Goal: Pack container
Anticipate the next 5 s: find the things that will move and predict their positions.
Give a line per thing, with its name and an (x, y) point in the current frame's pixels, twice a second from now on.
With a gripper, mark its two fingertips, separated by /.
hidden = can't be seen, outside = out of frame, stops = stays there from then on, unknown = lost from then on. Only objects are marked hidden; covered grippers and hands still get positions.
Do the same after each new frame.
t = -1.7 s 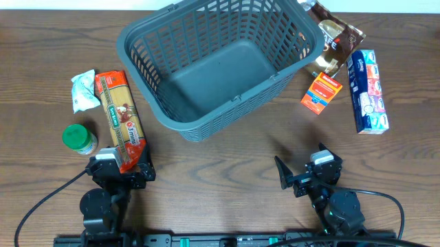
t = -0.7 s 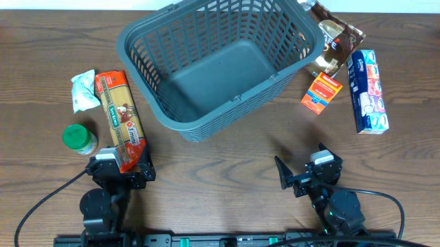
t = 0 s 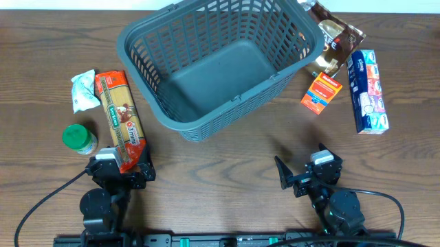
grey plastic basket: (220, 67) (220, 67) (220, 67) (220, 67) (220, 67) (221, 67) (227, 67) (231, 68) stops
robot's left gripper: (112, 149)/(146, 146) (112, 149)/(146, 146) (112, 149)/(146, 146) (112, 149)/(146, 146) (112, 149)/(146, 146) (112, 149)/(146, 146) (112, 149)/(146, 146) (112, 149)/(146, 146) (112, 149)/(146, 146) (122, 153)/(154, 151) (118, 150)/(153, 151)
robot's right gripper: (281, 156)/(315, 146) (285, 150)/(309, 153) (285, 135)/(315, 137) (273, 49)/(315, 40) (294, 38)/(294, 38) (298, 58)/(298, 58) (301, 70)/(301, 70) (294, 65)/(294, 65) (282, 58)/(282, 58) (291, 55)/(291, 55) (292, 53)/(292, 53)

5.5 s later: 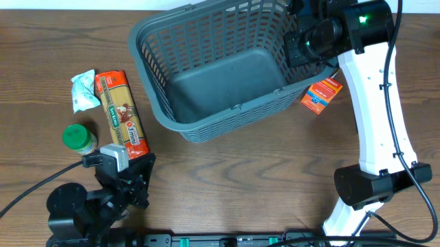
grey plastic basket: (232, 68) (232, 68) (232, 67) (232, 62) (232, 56) stops
robot's left gripper: (153, 156)/(154, 156) (187, 155)/(187, 156) (193, 137)/(194, 137) (187, 115)/(187, 115) (181, 97)/(181, 98) (151, 92)/(152, 92) (144, 94)/(145, 94) (140, 107)/(140, 107) (115, 154)/(115, 154) (76, 168)/(124, 160) (76, 168)/(124, 160)
robot's right gripper: (292, 54)/(292, 54) (292, 52)/(292, 52) (292, 53)/(292, 53) (293, 55)/(293, 55) (299, 63)/(299, 63) (309, 62)/(309, 62) (301, 73)/(301, 73) (315, 57)/(315, 57) (366, 46)/(366, 46) (367, 42)/(367, 42) (382, 32)/(414, 30)

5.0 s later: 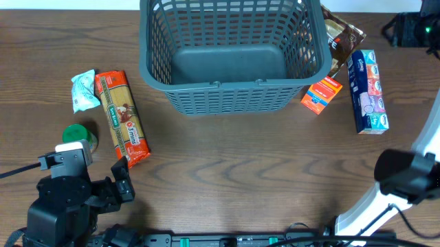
brown Nescafe Gold coffee pouch: (328, 38) (329, 38) (330, 37) (341, 34) (359, 15) (337, 12) (301, 31) (285, 40) (276, 45) stops
robot's right gripper: (382, 32)/(414, 30) (346, 37)/(373, 27) (326, 42)/(329, 40) (353, 32)/(353, 32) outside outside (307, 10)/(307, 10) (288, 2)/(326, 20) (422, 5)/outside (405, 48)/(439, 70) (369, 76)/(398, 93)

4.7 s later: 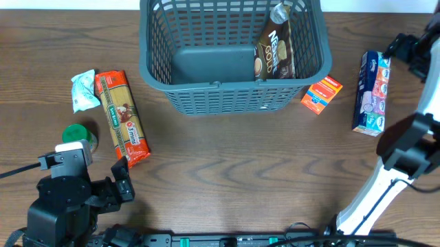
blue Kleenex tissue multipack: (372, 93) (372, 93) (374, 84) (376, 74) (389, 30) (301, 15) (217, 22) (210, 71) stops
robot's right gripper: (388, 61)/(418, 81) (364, 81)/(391, 97) (368, 88)/(378, 94) (376, 67)/(382, 71) outside outside (212, 29)/(227, 6) (239, 28)/outside (365, 21)/(417, 15) (383, 42)/(419, 47) (362, 57)/(391, 58)

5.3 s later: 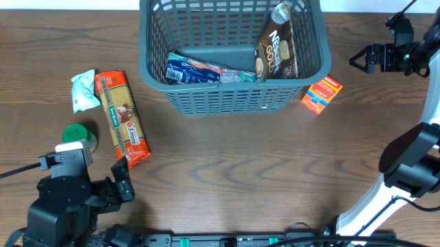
orange Redoxon box: (321, 93) (321, 93) (321, 93) (321, 93) (321, 93) (321, 93) (321, 93) (320, 94) (321, 88) (343, 62) (357, 29)
robot's right gripper: (356, 60)/(384, 60) (352, 57)/(380, 55) (350, 70)/(384, 62) (335, 95)/(366, 88) (320, 99)/(351, 90) (319, 96)/(348, 87) (319, 94)/(333, 89) (321, 93)/(326, 91) (321, 90)/(326, 89) (348, 63)/(353, 62) (384, 33)/(391, 31)

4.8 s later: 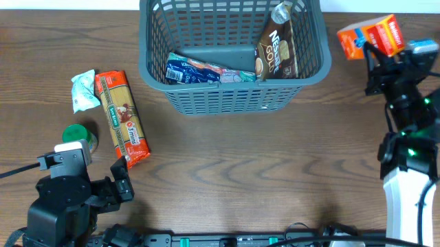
orange Redoxon box: (371, 37) (338, 17) (273, 10) (253, 24) (249, 48) (248, 53) stops
robot's left gripper: (75, 168)/(123, 160) (75, 168)/(123, 160) (75, 168)/(123, 160) (75, 168)/(123, 160) (75, 168)/(123, 160) (75, 168)/(122, 160) (75, 168)/(122, 160) (74, 172)/(121, 163) (53, 174)/(96, 149) (30, 175)/(69, 144) (47, 148)/(80, 124)
robot's right gripper: (375, 42)/(382, 41) (339, 19)/(345, 17) (268, 2)/(274, 2) (257, 15)/(276, 17) (268, 15)/(303, 16) (300, 71)/(334, 73) (310, 98)/(356, 99) (307, 99)/(353, 100) stops

